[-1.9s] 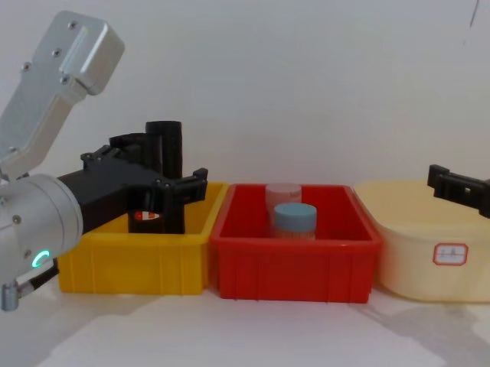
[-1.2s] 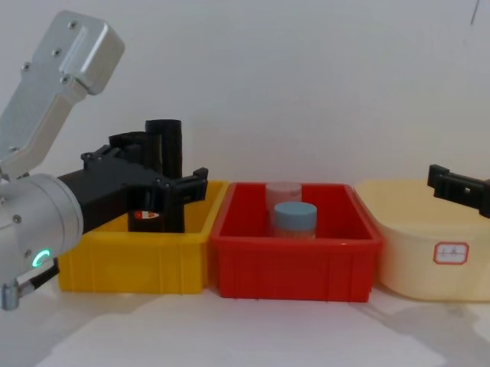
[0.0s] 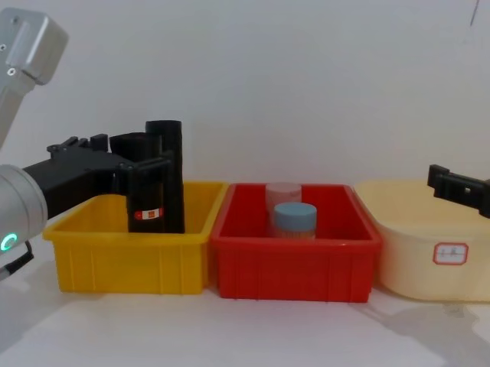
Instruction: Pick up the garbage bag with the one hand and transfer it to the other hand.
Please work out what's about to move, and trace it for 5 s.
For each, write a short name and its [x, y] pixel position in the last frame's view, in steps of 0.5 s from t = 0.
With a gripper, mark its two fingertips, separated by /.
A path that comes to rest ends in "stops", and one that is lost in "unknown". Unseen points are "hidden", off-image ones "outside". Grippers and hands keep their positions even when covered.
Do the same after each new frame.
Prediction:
black garbage bag roll with red label: [145, 200] [145, 200] [145, 200] [145, 200] [145, 200] [144, 198] [151, 151] [176, 94] [232, 51] [311, 54] [368, 76]
robot's left gripper: [107, 138]/[168, 156] [88, 144]/[149, 159] [86, 146]/[146, 159] [102, 147]/[159, 159] [122, 152]/[173, 161] [142, 152]/[169, 156] [144, 114]/[168, 117] [171, 33]/[196, 37] outside outside [378, 2]/outside

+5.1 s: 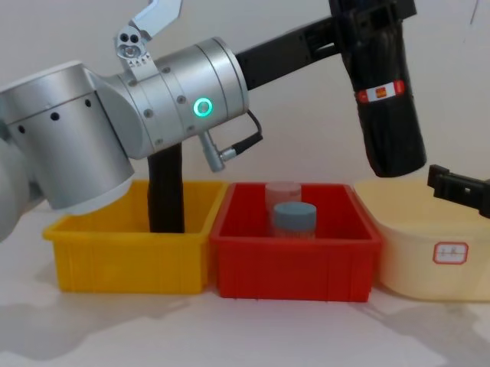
black garbage bag roll with red label: [378, 81] [383, 88] [388, 95] [389, 95] [389, 96] [386, 96] [382, 95] [382, 95] [382, 95] [390, 88] [397, 83]
robot's left gripper: [382, 6]/outside [391, 17]/[418, 9] [394, 21]/[421, 14] [394, 23]/[421, 15] [394, 23]/[421, 15] [394, 22]/[421, 15] [394, 22]/[421, 15] [394, 22]/[421, 15] [394, 22]/[421, 15] [391, 23]/[427, 13] [379, 27]/[439, 10]
robot's right gripper: [430, 175]/outside [431, 174]/outside [447, 173]/outside [446, 176]/outside [403, 139]/[465, 112] [362, 117]/[421, 91] [337, 123]/[393, 97] [329, 128]/[384, 103] [335, 124]/[371, 109] [342, 118]/[372, 107] [359, 106]/[389, 97]

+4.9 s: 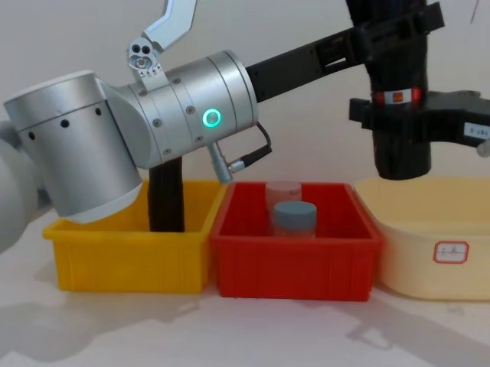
robot's left gripper: [381, 26]/[438, 10] [379, 27]/[439, 10] [379, 27]/[439, 10] [377, 27]/[438, 10] [324, 24]/[380, 9] [234, 37]/[286, 28] [178, 61]/[230, 55] [161, 68]/[213, 65] [157, 70]/[208, 67] stops
robot's right gripper: [352, 108]/[382, 99] [414, 98]/[444, 90] outside outside outside [414, 93]/[459, 71] [328, 129]/[368, 109] [283, 150]/[321, 132] [267, 161]/[303, 148] [269, 181]/[303, 169] [277, 192]/[311, 181]

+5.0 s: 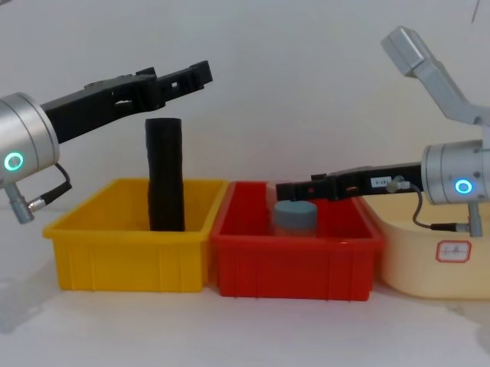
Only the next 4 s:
toothpick jar with blue lid: [295, 236] [295, 236] [295, 236] [295, 236] [297, 214] [327, 166] [395, 130] [463, 132] hidden
robot's right gripper: [277, 192]/[311, 181] [275, 204]/[307, 190] [273, 213]/[304, 196] [274, 212]/[297, 198] [278, 188]/[298, 176] [308, 133]/[332, 122] [381, 96]/[410, 84] [463, 111]/outside outside

